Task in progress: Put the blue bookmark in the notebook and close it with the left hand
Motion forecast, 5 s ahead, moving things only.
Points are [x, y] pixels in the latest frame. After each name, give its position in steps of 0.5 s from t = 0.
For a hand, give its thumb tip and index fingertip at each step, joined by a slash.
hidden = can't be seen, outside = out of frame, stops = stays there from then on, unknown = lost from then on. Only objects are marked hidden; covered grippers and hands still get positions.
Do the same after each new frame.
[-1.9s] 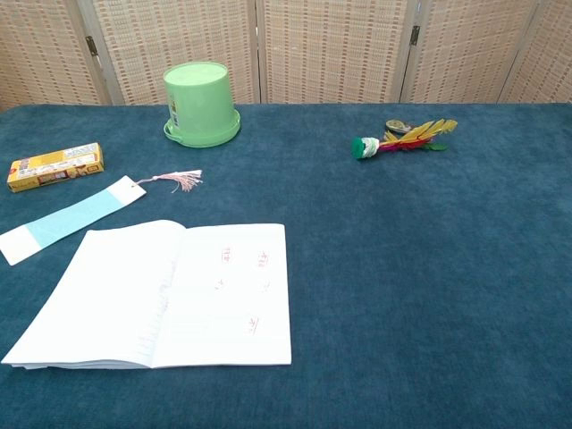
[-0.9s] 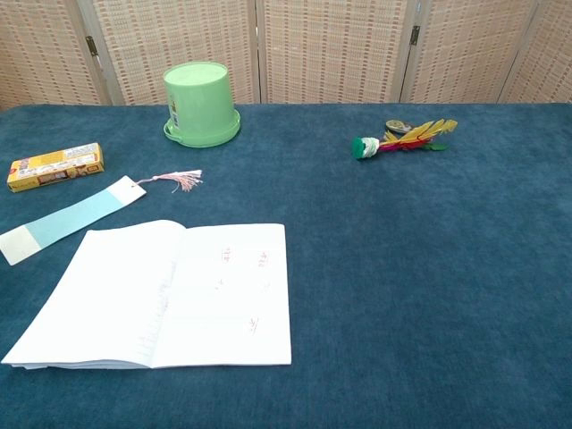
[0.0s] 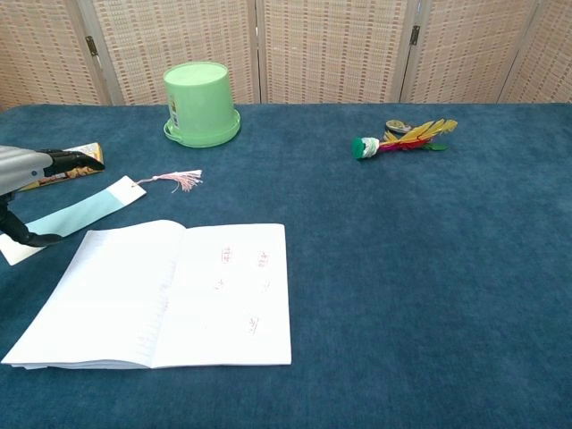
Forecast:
left robot hand: [61, 238]/[103, 167] [57, 248]/[94, 179] [53, 246]/[86, 179] [32, 232]/[62, 169] [19, 221]/[44, 173] [18, 237]/[46, 190] [21, 245]/[46, 204] [28, 247]/[53, 210] [36, 246]/[63, 207] [52, 240]/[76, 194] [47, 230]/[73, 177]

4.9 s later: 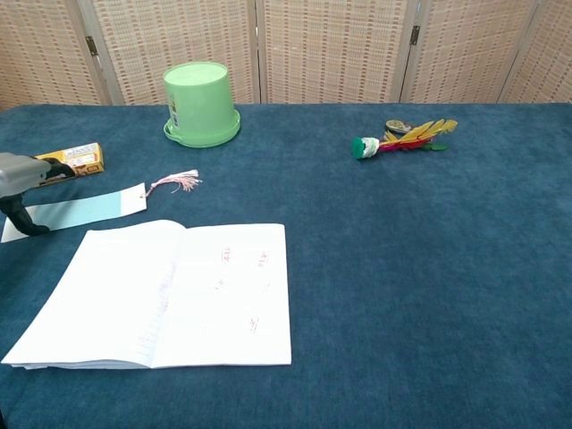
blue bookmark with pink tassel: [81, 210] [81, 210] [81, 210] [82, 210] [84, 210] [87, 209] [86, 200] [103, 189] [156, 189] [205, 250] [225, 328]
left robot hand: [48, 230]/[73, 175] [44, 233]/[70, 187] [45, 235]/[69, 194] [48, 236]/[69, 200] [55, 234]/[74, 201] [58, 231]/[76, 198] [56, 221]/[75, 188] [70, 210]/[95, 176] [112, 206]/[147, 168] [144, 248]/[199, 207] [162, 300]/[230, 268]

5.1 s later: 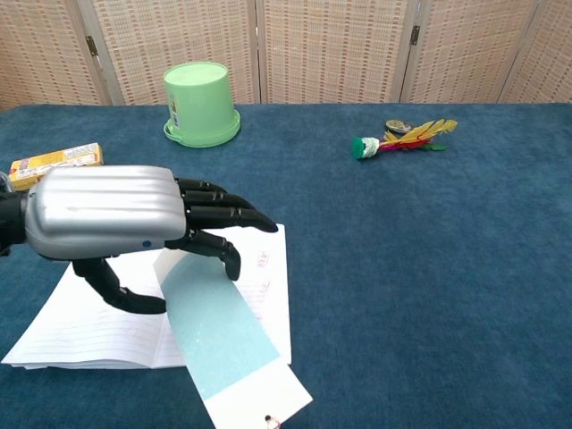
blue bookmark with pink tassel: [225, 340] [225, 336] [231, 309] [233, 298] [234, 291] [234, 291] [234, 291] [234, 291] [234, 291] [229, 295] [214, 298]
left robot hand: [165, 307]/[233, 278] [173, 301]/[234, 282] [184, 281]/[240, 264] [182, 266]/[248, 240] [186, 256]/[253, 230] [224, 281]/[271, 262] [250, 298]/[279, 283] [259, 303]/[281, 287] [261, 310]/[280, 294] [254, 320]/[272, 304] [230, 330]/[251, 312]

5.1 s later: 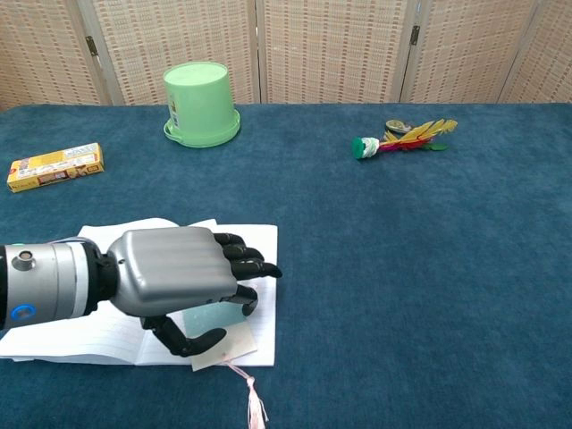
blue bookmark with pink tassel: [210, 298] [192, 298] [191, 296] [191, 296] [191, 296] [195, 290] [193, 287] [192, 287] [192, 287] [192, 287] [181, 287]
white and yellow notebook: [153, 296] [141, 292] [141, 292] [141, 292] [141, 292] [141, 288] stops
left robot hand: [224, 332]/[246, 314] [201, 331]/[222, 314] [178, 326]/[200, 308] [177, 367]/[208, 346] [164, 391]/[197, 365] [135, 387]/[166, 363] [145, 380]/[177, 354] [196, 295]/[224, 278] [227, 251]/[245, 238] [225, 249]/[239, 237] [206, 245]/[219, 234]

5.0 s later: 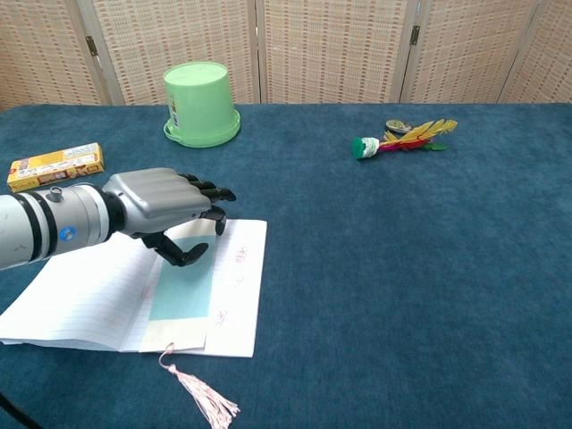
blue bookmark with pink tassel: [181, 287] [173, 286] [173, 286] [173, 286] [173, 286] [173, 286] [173, 286] [173, 286] [184, 282] [203, 273] [214, 268]
white and yellow notebook: [141, 285] [141, 285] [141, 285] [141, 285] [141, 285] [141, 285] [141, 285] [141, 285] [152, 281] [179, 259] [222, 253]
left robot hand: [206, 245]/[219, 234] [195, 245]/[206, 233] [191, 224]/[207, 213] [125, 206]/[169, 174] [53, 266]/[128, 183] [7, 308]/[89, 225] [0, 322]/[58, 245] [5, 345]/[85, 267] [43, 332]/[112, 248] [92, 285]/[166, 189] [172, 256]/[237, 160]

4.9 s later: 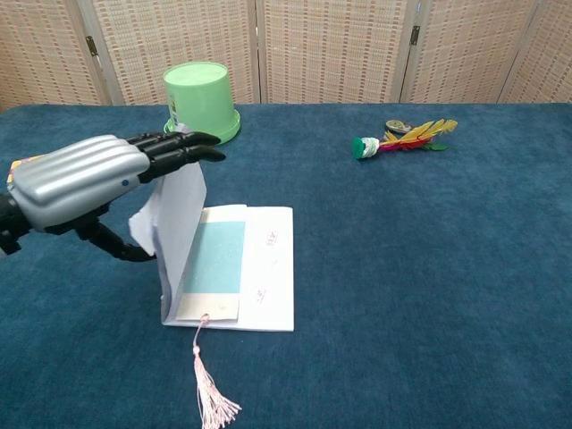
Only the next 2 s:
white and yellow notebook: [216, 250] [244, 265] stops
left robot hand: [159, 255]/[224, 157] [224, 260]/[290, 170] [135, 204]/[176, 110] [0, 192]/[15, 88] outside

